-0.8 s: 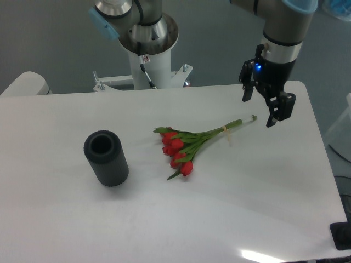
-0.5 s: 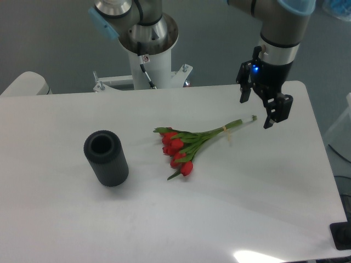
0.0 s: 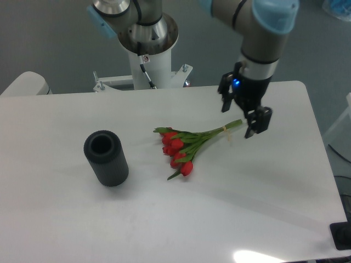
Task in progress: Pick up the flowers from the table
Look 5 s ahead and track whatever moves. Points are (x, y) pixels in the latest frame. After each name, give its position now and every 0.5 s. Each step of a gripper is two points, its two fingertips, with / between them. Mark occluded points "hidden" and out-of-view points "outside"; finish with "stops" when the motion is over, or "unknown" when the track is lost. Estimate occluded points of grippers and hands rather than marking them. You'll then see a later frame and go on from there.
bouquet of red tulips: (192, 142) (192, 142) (192, 142) (192, 142) (192, 142) (192, 143) (193, 146) (192, 153) (188, 164) (174, 179) (167, 180)
gripper: (250, 134)/(229, 110) (220, 144)/(198, 122) (220, 137)/(199, 117) (220, 140)/(200, 122) (216, 144)/(196, 126) (213, 143)/(197, 129) (210, 141)/(203, 135) (210, 147)/(204, 141) (209, 158)/(202, 151) (197, 171)/(187, 165) (189, 171)/(178, 165)

